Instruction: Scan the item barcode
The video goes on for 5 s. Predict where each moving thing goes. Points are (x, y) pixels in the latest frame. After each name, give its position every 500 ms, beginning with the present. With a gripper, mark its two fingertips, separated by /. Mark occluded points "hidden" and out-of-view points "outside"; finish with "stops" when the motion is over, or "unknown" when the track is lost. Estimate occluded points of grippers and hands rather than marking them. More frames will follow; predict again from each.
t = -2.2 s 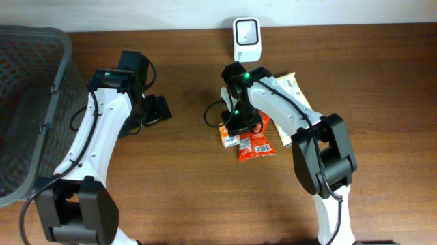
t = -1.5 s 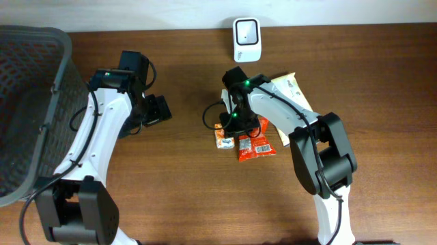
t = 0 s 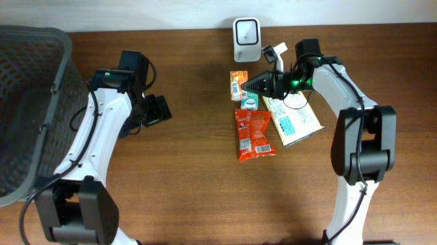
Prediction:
small orange tissue pack: (239, 86) (250, 76) hidden hidden hidden hidden (433, 108) (434, 124) stops
robot's right gripper: (242, 87)/(242, 87) (245, 82)/(245, 82) (269, 40)/(269, 40) (261, 22)/(261, 22) (266, 25)/(266, 25) (416, 51)/(416, 51) outside (435, 72)/outside (295, 65)/(320, 76) (236, 92)/(252, 90) (242, 102)/(253, 101)

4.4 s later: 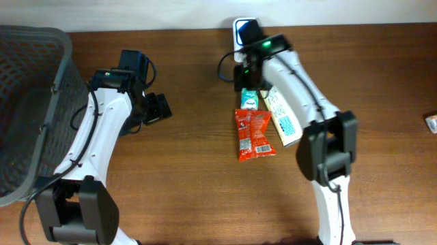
small teal tissue pack: (249, 98) (249, 99) (239, 105) (215, 118) (209, 127) (208, 135) (206, 143) (206, 144) (205, 144) (204, 145) (204, 141)
red snack bag: (254, 135) (254, 135) (254, 138) (254, 144) stops
robot's left gripper: (132, 130)/(164, 117) (132, 130)/(164, 117) (132, 130)/(164, 117) (132, 130)/(164, 117) (132, 130)/(164, 117) (133, 129)/(165, 116) (133, 129)/(164, 114) (125, 136)/(154, 119) stops
robot's right gripper: (240, 87)/(257, 86) (242, 100)/(252, 99) (238, 109)/(238, 109) (210, 119)/(211, 119) (213, 128)/(224, 129) (225, 115)/(250, 113) (219, 120)/(231, 116) (208, 137)/(218, 133) (208, 143)/(216, 141) (205, 143)/(214, 141) (207, 143)/(208, 143)

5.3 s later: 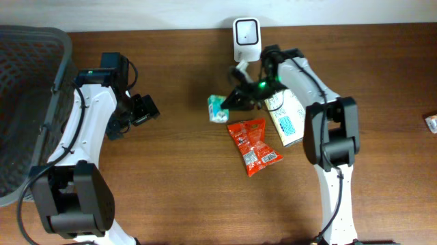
small teal tissue pack: (218, 109) (232, 94) (247, 79) (258, 54) hidden hidden hidden hidden hidden hidden hidden
robot's right gripper: (222, 109)/(222, 109) (233, 86)/(233, 86) (260, 73)/(260, 73) (263, 58)/(264, 58) (260, 10)/(260, 10) (263, 24)/(264, 24) (403, 66)/(403, 66) outside outside (309, 84)/(336, 90) (297, 118)/(310, 122)

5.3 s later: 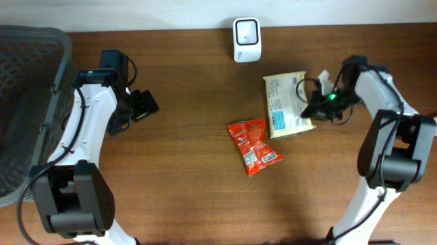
large pale yellow packet: (287, 105) (301, 104) (262, 116) (261, 115) (261, 114) (259, 115) (254, 96) (268, 110) (272, 117) (272, 96) (257, 41)
red snack bag: (254, 146) (254, 146) (250, 149) (243, 153) stops
robot's right gripper: (303, 116)/(303, 116) (304, 105)/(305, 105) (234, 127)/(242, 125) (256, 93)/(288, 94) (242, 118)/(269, 110) (257, 116)/(261, 114) (249, 77)/(249, 76) (256, 121)/(286, 118) (259, 114)/(286, 116) (276, 106)/(276, 106) (264, 21)/(265, 21)

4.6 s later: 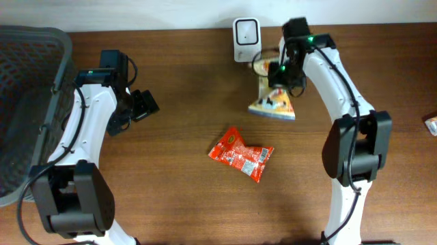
large pale yellow packet: (272, 88) (252, 24) (307, 46) (395, 78) (418, 119) stops
robot's left gripper: (124, 129)/(153, 113) (124, 130)/(153, 113) (124, 130)/(153, 113) (124, 130)/(153, 113) (124, 130)/(153, 113) (124, 130)/(153, 113) (125, 130)/(153, 113) (124, 130)/(153, 113) (162, 142)/(190, 130) (199, 153)/(228, 150) (180, 150)/(208, 143)
robot's right gripper: (275, 88)/(275, 88) (256, 12)/(256, 12) (256, 21)/(257, 21) (421, 80)/(421, 80) (430, 100)/outside (412, 82)/(423, 93) (420, 110)/(427, 116) (407, 46)/(435, 69) (284, 88)/(313, 92) (266, 129)/(290, 129) (243, 162)/(258, 158)

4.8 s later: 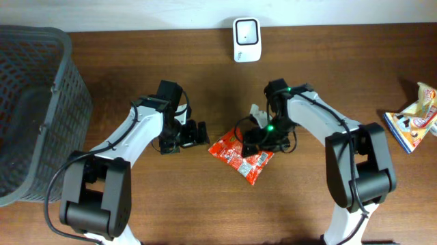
red snack bag: (241, 155) (250, 147) (260, 139) (264, 137) (263, 140) (262, 143) (259, 140) (255, 65) (250, 16) (251, 14) (395, 60)
robot's right gripper: (244, 158)/(265, 154) (252, 146)/(252, 146) (286, 139)/(287, 139) (255, 132)/(275, 128) (262, 141)/(262, 141) (252, 150)/(281, 147) (258, 150)/(264, 149) (251, 62)/(257, 62) (251, 21)/(252, 22) (254, 24)/(255, 24) (402, 54)/(403, 55)

